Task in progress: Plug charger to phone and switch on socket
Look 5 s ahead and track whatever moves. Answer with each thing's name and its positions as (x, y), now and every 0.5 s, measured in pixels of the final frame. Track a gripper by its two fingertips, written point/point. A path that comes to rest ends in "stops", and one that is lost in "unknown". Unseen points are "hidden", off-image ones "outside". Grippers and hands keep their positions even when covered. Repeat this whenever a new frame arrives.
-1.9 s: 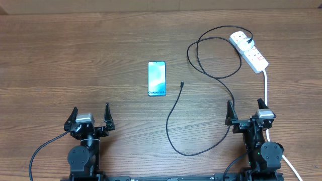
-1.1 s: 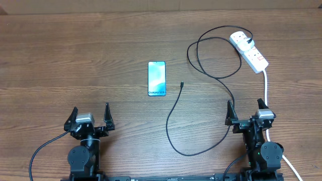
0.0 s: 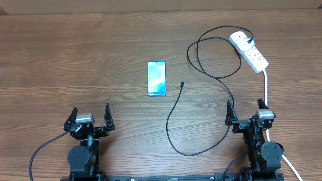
robot's left gripper: (78, 108)/(106, 105) (78, 108)/(106, 105) (78, 108)/(106, 105) (78, 108)/(106, 105) (78, 108)/(106, 105) (92, 98)/(121, 106) (85, 92)/(117, 103) (99, 70)/(129, 90) (89, 73)/(121, 75) (103, 71)/(132, 72) (112, 75)/(142, 74)

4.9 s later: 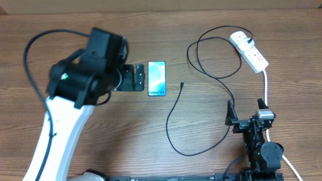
robot's left gripper: (111, 77)/(142, 76) (128, 74)/(156, 71) (144, 79)/(169, 76) (152, 76)/(177, 72) (154, 73)/(179, 69) (160, 77)/(184, 74) (157, 74)/(180, 72) (157, 69)/(180, 67) (158, 69)/(181, 67) stops

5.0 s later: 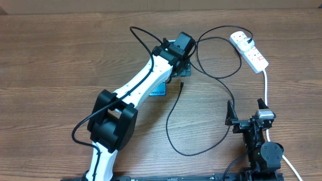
robot's left gripper: (159, 71)/(182, 70) (157, 74)/(180, 72) (147, 74)/(169, 71) (146, 79)/(168, 78) (144, 81)/(166, 80) (145, 82)/(167, 81) (146, 82)/(166, 80) (147, 82)/(165, 81) (148, 82)/(164, 81) (151, 80)/(168, 78) (142, 78)/(164, 73)

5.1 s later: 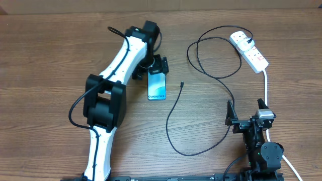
blue-screen smartphone: (156, 82) (156, 82) (156, 83) (155, 83) (155, 83) (156, 83) (157, 83) (156, 85) (155, 83) (163, 80) (166, 64)
robot's left gripper: (144, 79)/(165, 75) (143, 81)/(165, 79) (143, 83)/(164, 80) (144, 83)/(163, 80) (144, 85)/(164, 82) (147, 85)/(166, 82) (148, 86)/(165, 83) (148, 87)/(163, 84) (147, 86)/(162, 84) (158, 84)/(171, 77) (166, 68)/(170, 54)

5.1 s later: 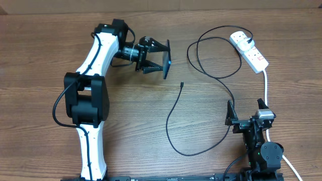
blue-screen smartphone: (167, 60) (164, 54) (163, 54) (162, 53) (161, 52) (161, 52) (161, 52) (161, 52) (161, 54) (163, 58) (165, 63)
robot's left gripper: (165, 66)/(168, 50) (163, 62)/(165, 44) (163, 62)/(165, 44) (160, 60)/(161, 43) (160, 60)/(161, 43) (160, 60)/(161, 43) (160, 60)/(161, 43) (160, 60)/(161, 43) (160, 62)/(162, 44) (163, 66)/(166, 49) (163, 70)/(168, 54)
robot's right gripper: (231, 102)/(258, 99) (231, 102)/(258, 99) (230, 102)/(258, 99) (231, 102)/(258, 99) (231, 102)/(258, 99) (230, 101)/(257, 99) (222, 122)/(239, 100) (221, 85)/(244, 78) (175, 79)/(196, 75) (167, 64)/(189, 68) (169, 65)/(189, 70)

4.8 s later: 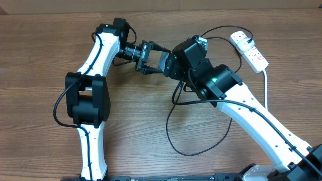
blue-screen smartphone: (165, 62) (166, 64) (167, 65) (167, 65) (167, 65) (167, 65) (167, 65) (167, 65) (168, 65) hidden (177, 40)
robot's left gripper: (164, 70)/(168, 53) (166, 72)/(171, 56) (166, 72)/(172, 56) (167, 73)/(173, 56) (167, 73)/(173, 56) (167, 73)/(173, 56) (167, 73)/(173, 56) (167, 73)/(173, 56) (167, 72)/(173, 55) (163, 67)/(170, 48) (137, 50)/(149, 35)
robot's right gripper: (169, 63)/(190, 68) (167, 67)/(185, 71) (168, 67)/(182, 70) (168, 66)/(180, 68) (170, 64)/(180, 66) (171, 65)/(178, 66) (170, 66)/(175, 67) (170, 66)/(174, 67) (173, 68)/(173, 68) (177, 66)/(177, 66) (186, 44)/(186, 44)

